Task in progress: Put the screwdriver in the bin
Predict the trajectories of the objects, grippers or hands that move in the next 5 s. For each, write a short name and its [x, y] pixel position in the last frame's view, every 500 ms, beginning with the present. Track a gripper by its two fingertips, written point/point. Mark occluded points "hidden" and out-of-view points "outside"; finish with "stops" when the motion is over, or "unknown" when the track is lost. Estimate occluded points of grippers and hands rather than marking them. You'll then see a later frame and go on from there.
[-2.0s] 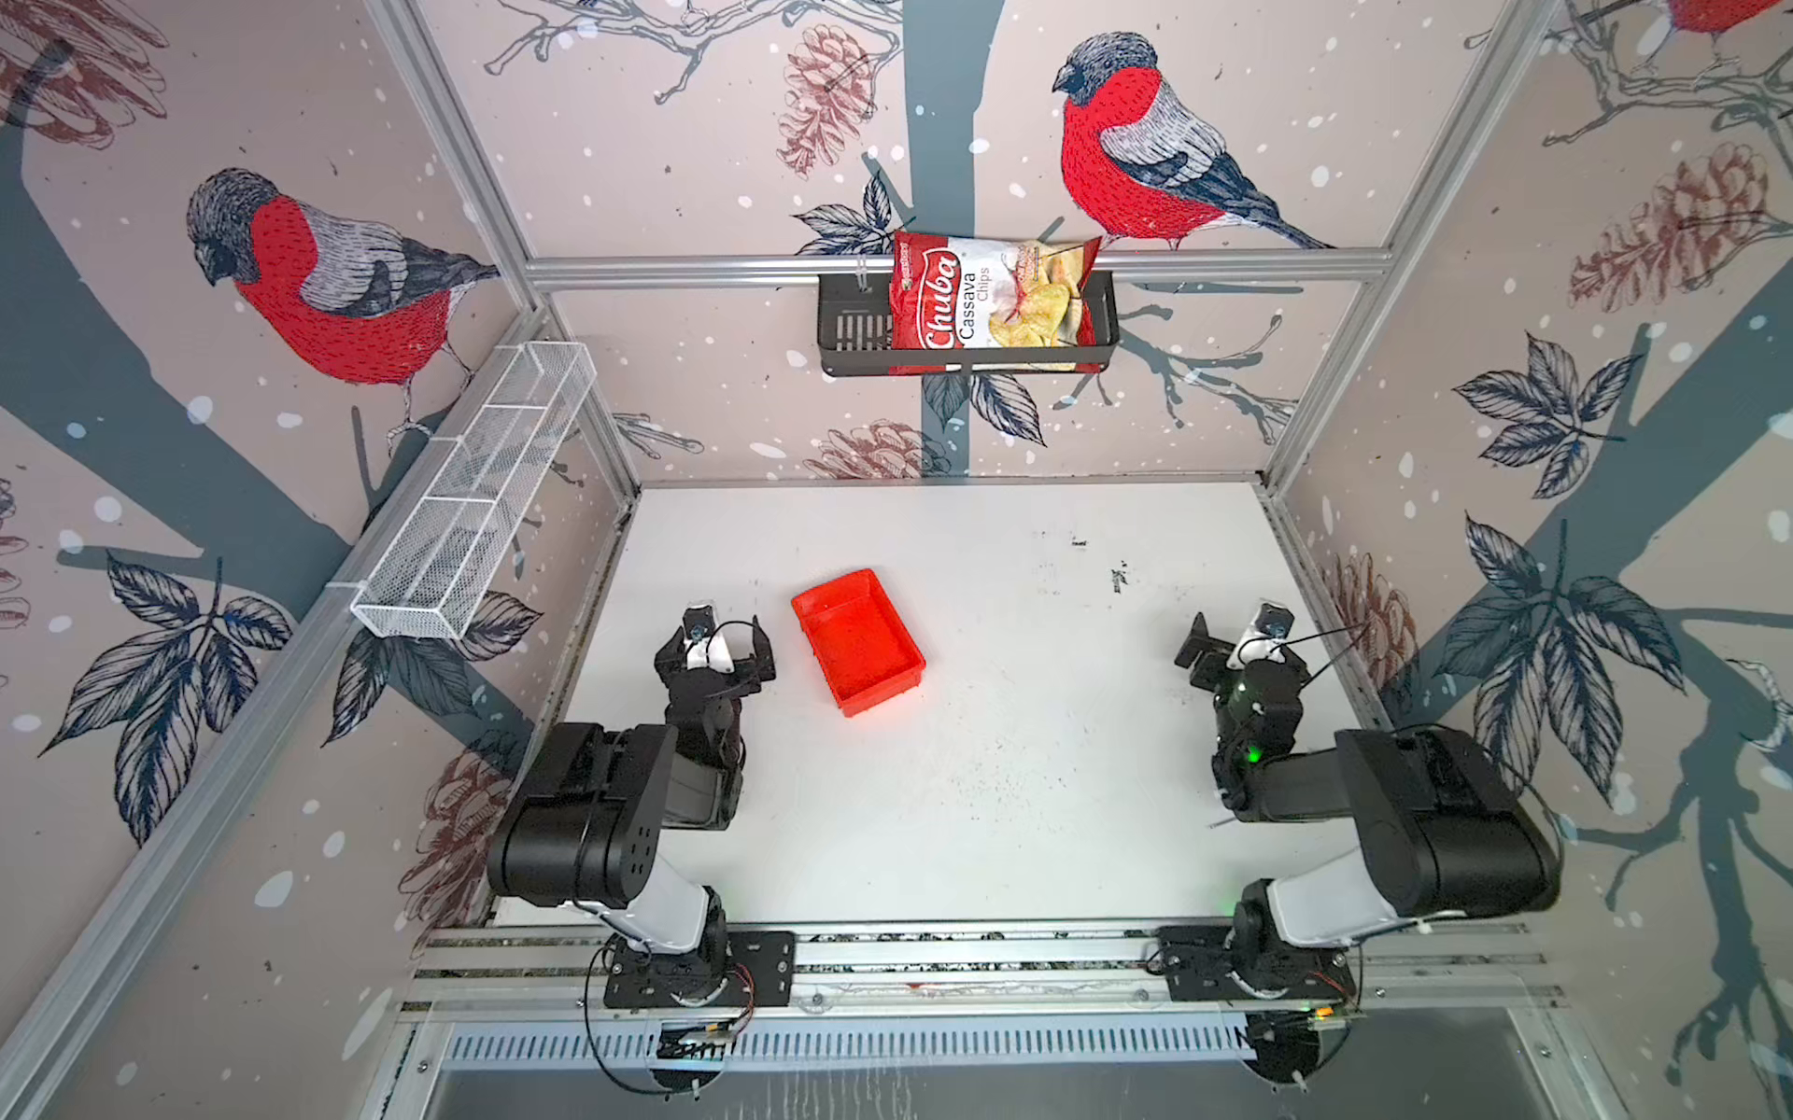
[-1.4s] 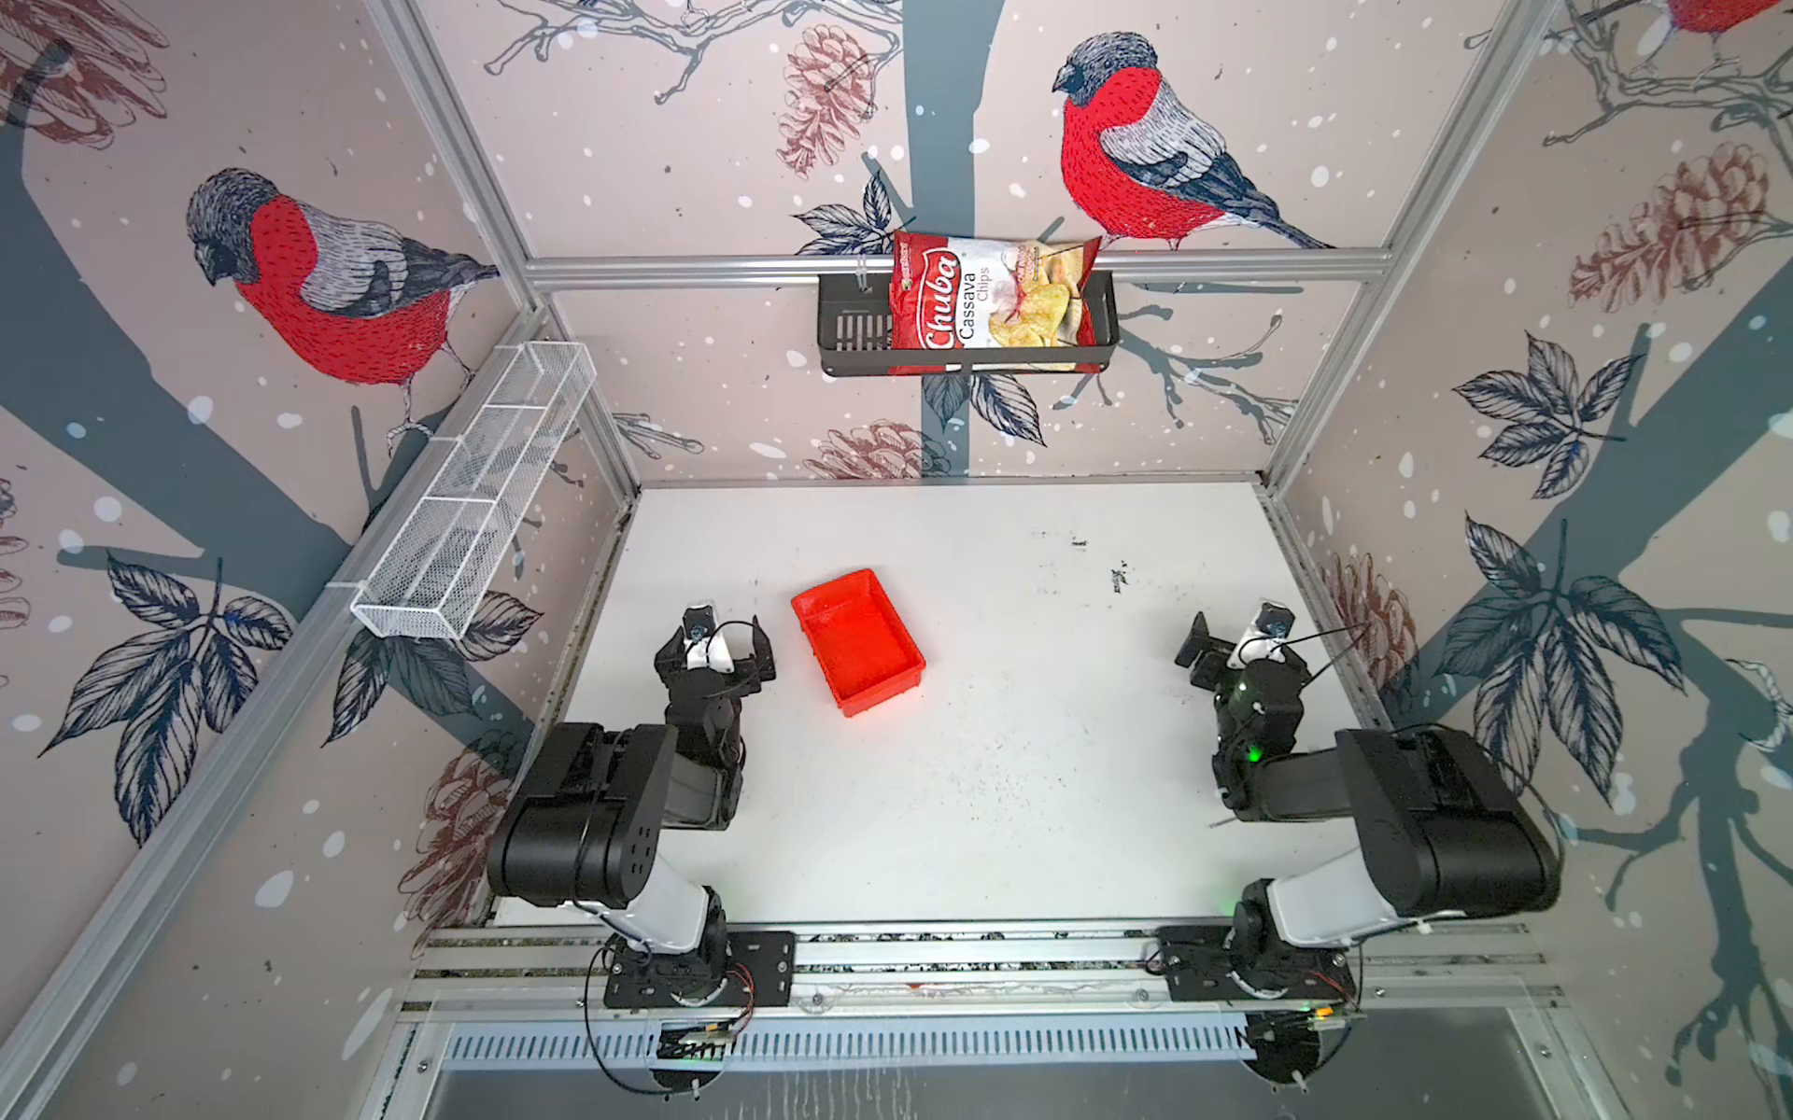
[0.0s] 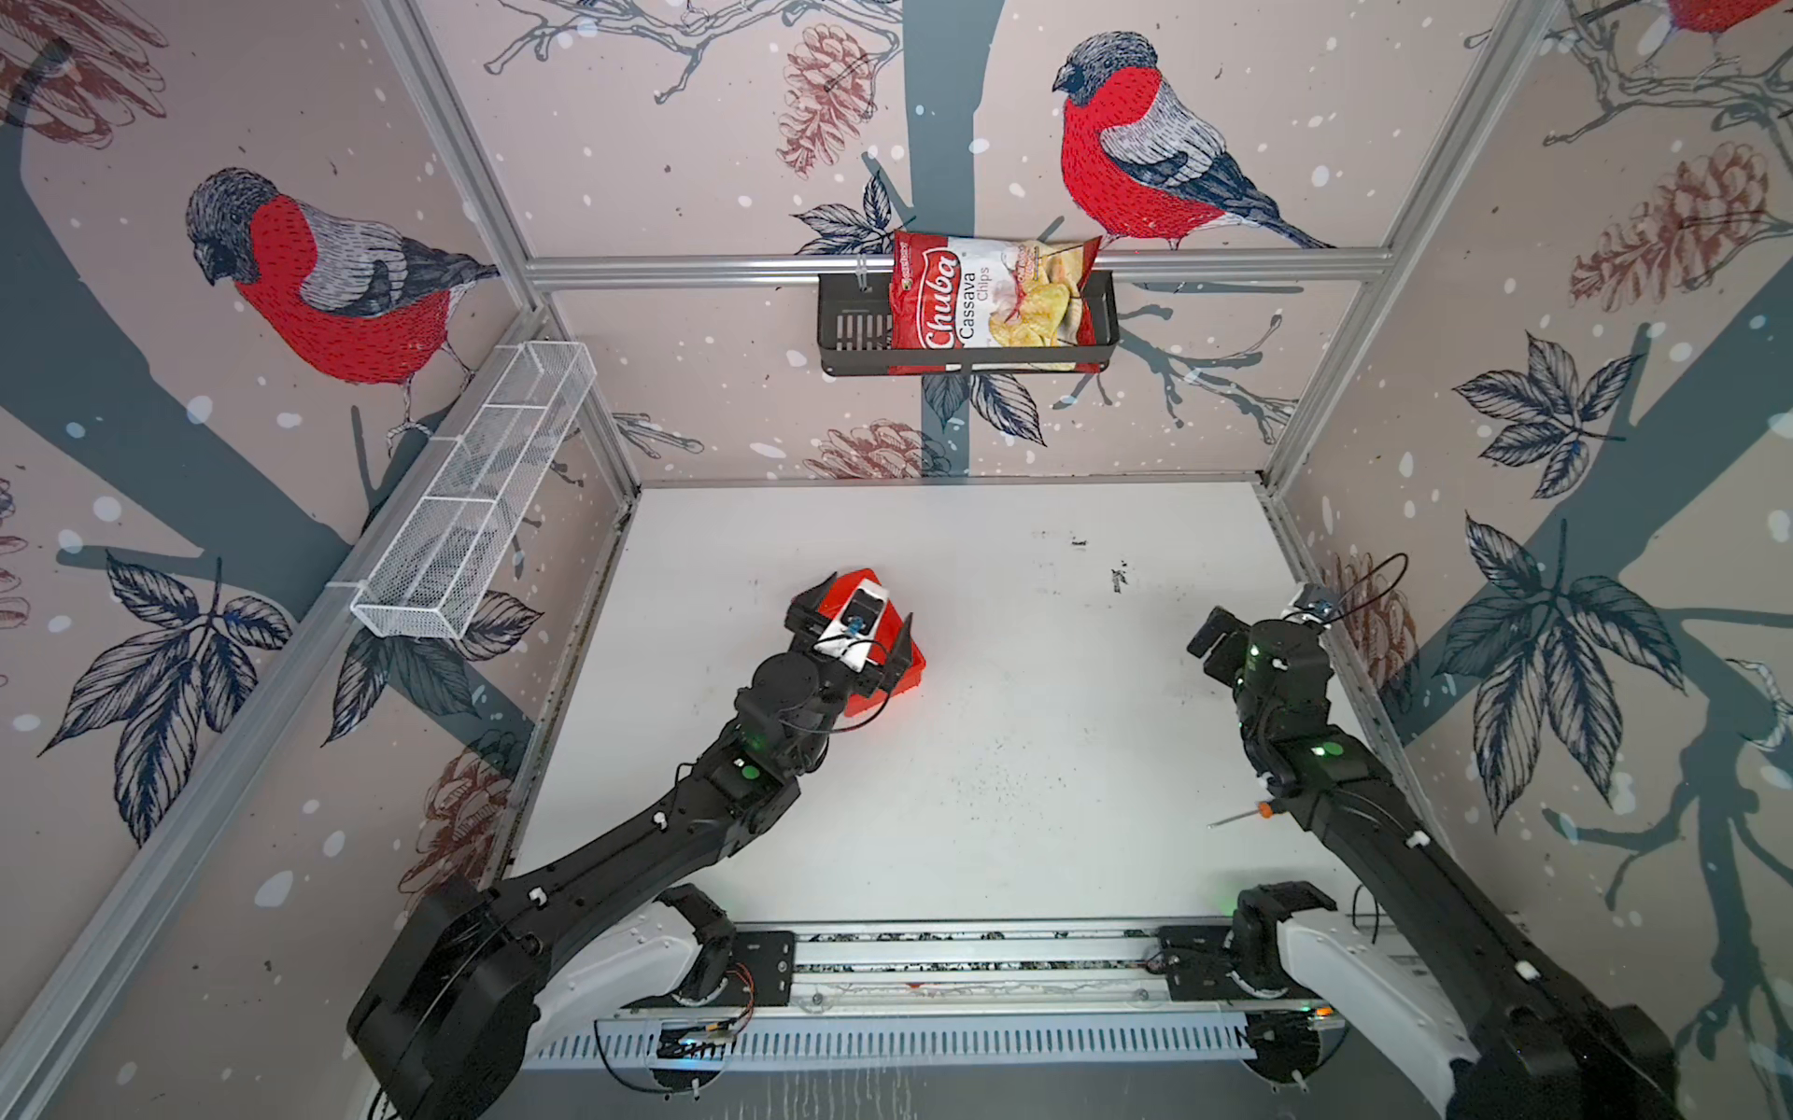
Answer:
orange and black screwdriver: [1264, 809] [1264, 809] [1266, 814] [1256, 800] [1240, 781] [1219, 754] [1202, 716] [1173, 669] [1134, 661] [1111, 664] [1090, 660]
left gripper: [832, 574]/[910, 616] [963, 630]/[992, 697] [984, 665]/[1007, 735] [989, 675]/[1009, 745] [988, 673]/[1011, 736] [999, 680]/[1025, 708] [1016, 670]/[1046, 670] [1056, 645]/[1084, 664] [1103, 660]/[1121, 677] [1115, 659]/[1125, 674] [1097, 656]/[1103, 667]
right gripper: [1216, 608]/[1297, 616] [1224, 703]/[1292, 700] [1244, 765]/[1296, 790] [1256, 777]/[1281, 798] [1245, 756]/[1262, 770] [1224, 729]/[1239, 743] [1203, 693]/[1215, 709] [1173, 642]/[1171, 661] [1137, 631]/[1134, 650] [1117, 633]/[1115, 650] [1112, 633]/[1108, 650]

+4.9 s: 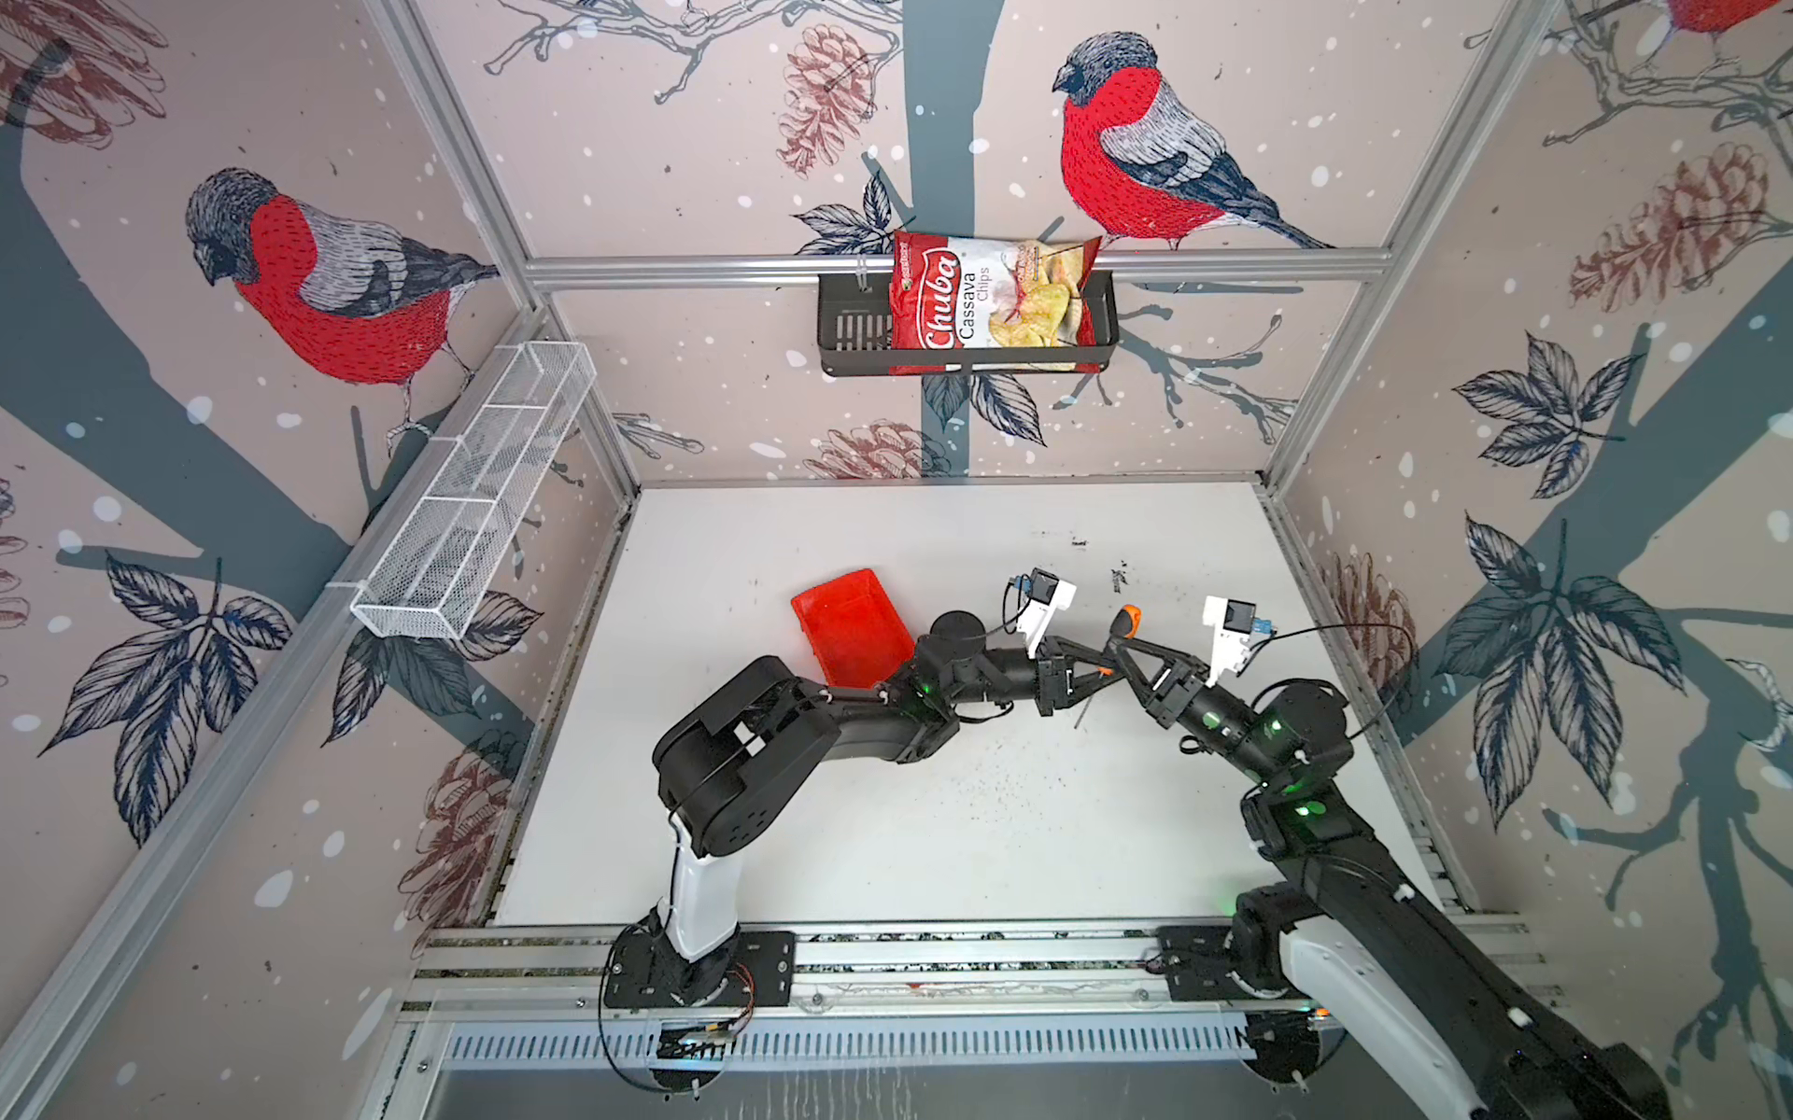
orange and black screwdriver: [1107, 666] [1023, 633] [877, 605] hidden hidden hidden [866, 633] stops
left gripper: [1112, 661]/[1118, 672] [1034, 638]/[1042, 647] [872, 613]/[886, 616] [862, 629]/[876, 631] [860, 633]/[874, 636] [851, 631]/[881, 636] [791, 606]/[855, 608] [699, 613]/[783, 603] [670, 640]/[752, 629] stops
right gripper: [1112, 636]/[1115, 652] [1112, 622]/[1081, 641] [1023, 616]/[981, 652] [998, 625]/[954, 670] [989, 638]/[944, 689] [996, 634]/[949, 684] [1042, 609]/[1061, 637] [1137, 596]/[1209, 613] [1191, 616]/[1269, 631] stops

